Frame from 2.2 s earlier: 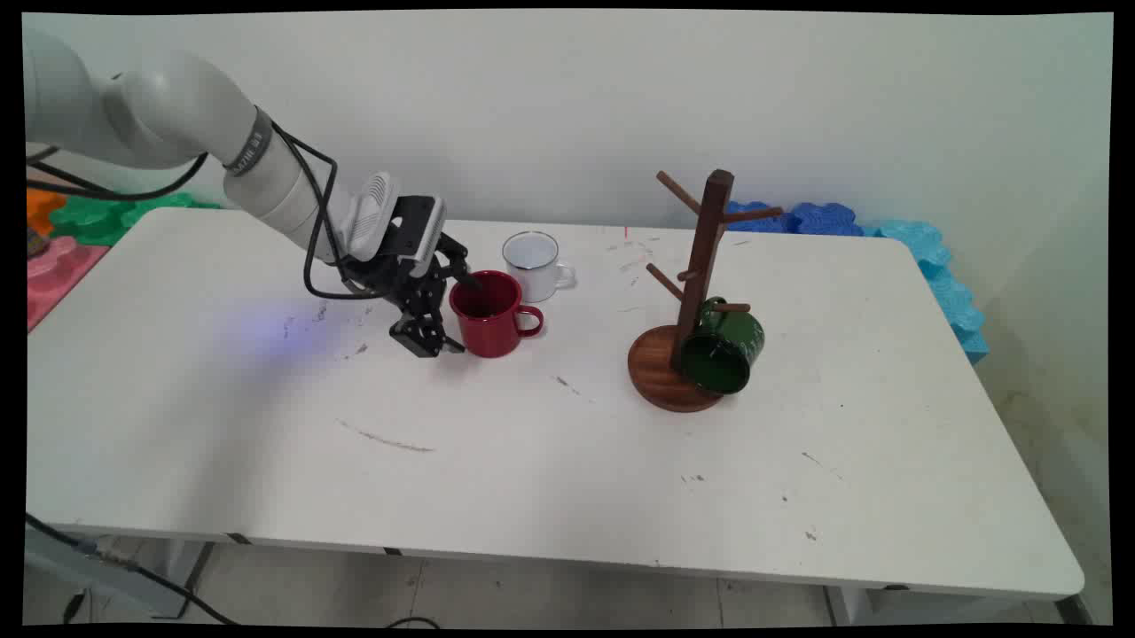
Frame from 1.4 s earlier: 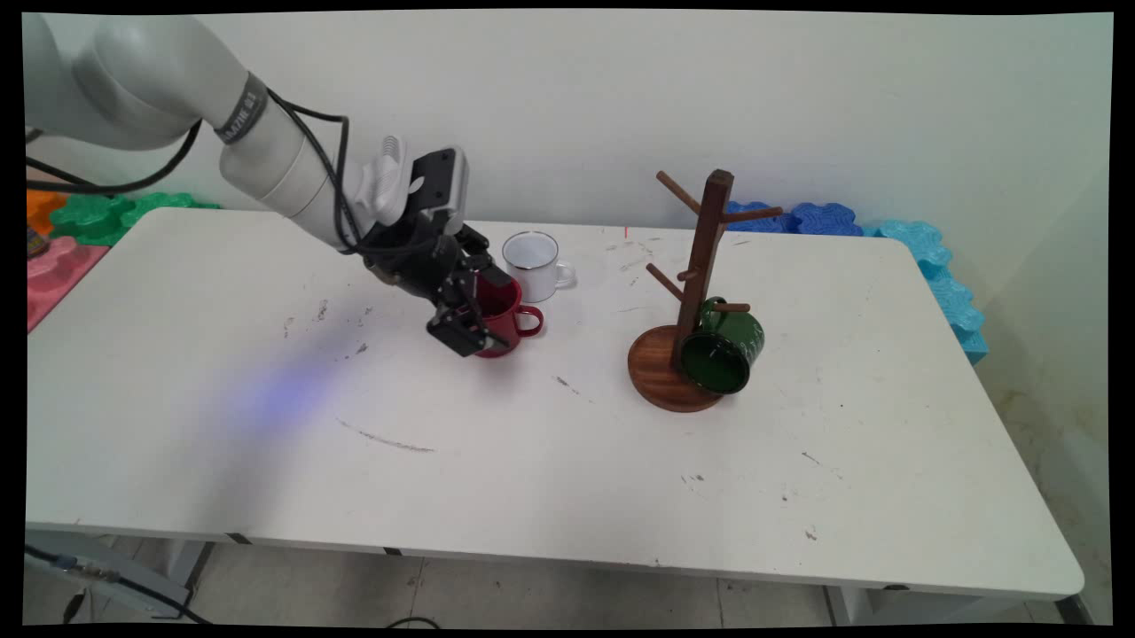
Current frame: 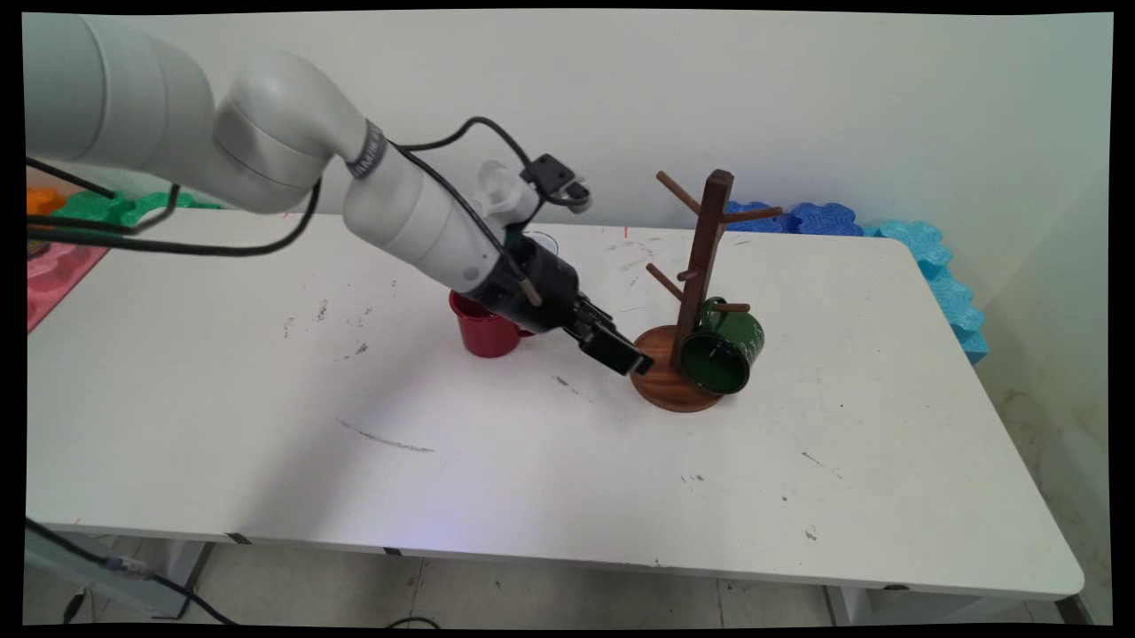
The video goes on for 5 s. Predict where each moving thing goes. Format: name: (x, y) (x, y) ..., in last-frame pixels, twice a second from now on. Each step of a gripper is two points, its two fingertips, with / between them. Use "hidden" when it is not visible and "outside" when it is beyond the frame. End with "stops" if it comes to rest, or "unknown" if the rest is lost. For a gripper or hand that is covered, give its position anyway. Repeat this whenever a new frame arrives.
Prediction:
black robot gripper: (649, 367)/(621, 333) (692, 374)/(662, 340) (729, 371)/(696, 338) (760, 369)/(723, 337) (772, 368)/(735, 337) (783, 367)/(748, 337) (793, 367)/(756, 337) (801, 368)/(762, 338) (792, 363)/(768, 345) (782, 358)/(774, 350) (777, 357)/(769, 350)

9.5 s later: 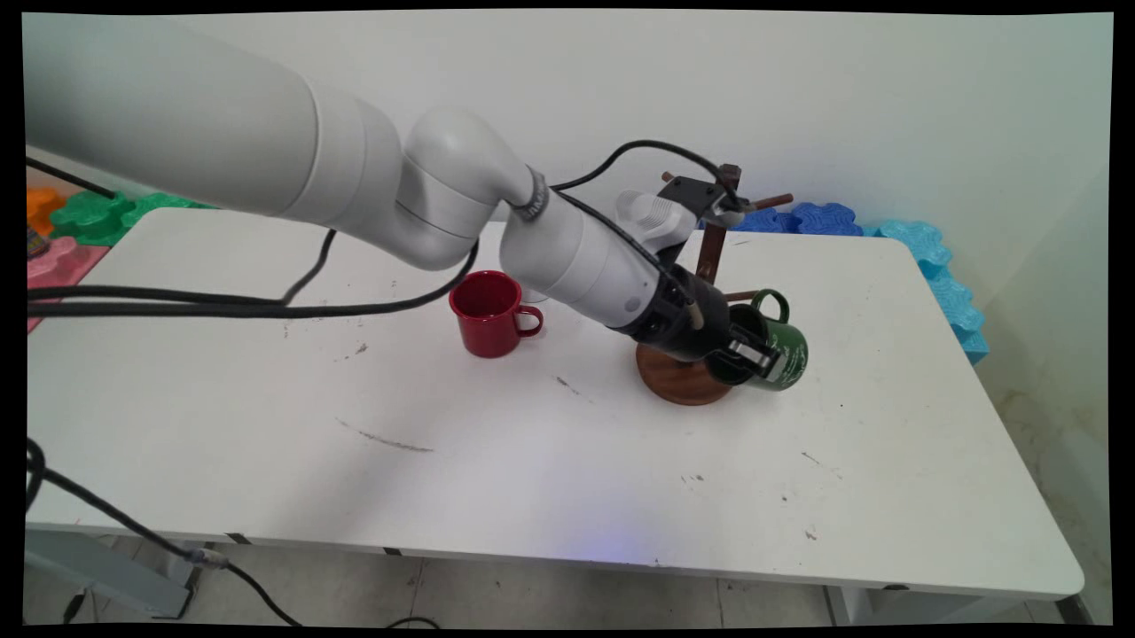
green mug: (757, 346) (725, 348) (693, 351) (645, 350) (595, 351) (545, 357) (510, 365) (481, 375) (464, 379) (454, 385) (448, 391)
black robot gripper: (778, 363)/(773, 354) (735, 369)/(732, 361) (692, 376)/(690, 367) (634, 377)/(634, 368) (578, 379)/(580, 370) (525, 383)/(529, 374) (487, 390)/(491, 381) (456, 400)/(462, 391) (441, 404)/(446, 395) (432, 411)/(440, 396) (429, 419)/(440, 394)

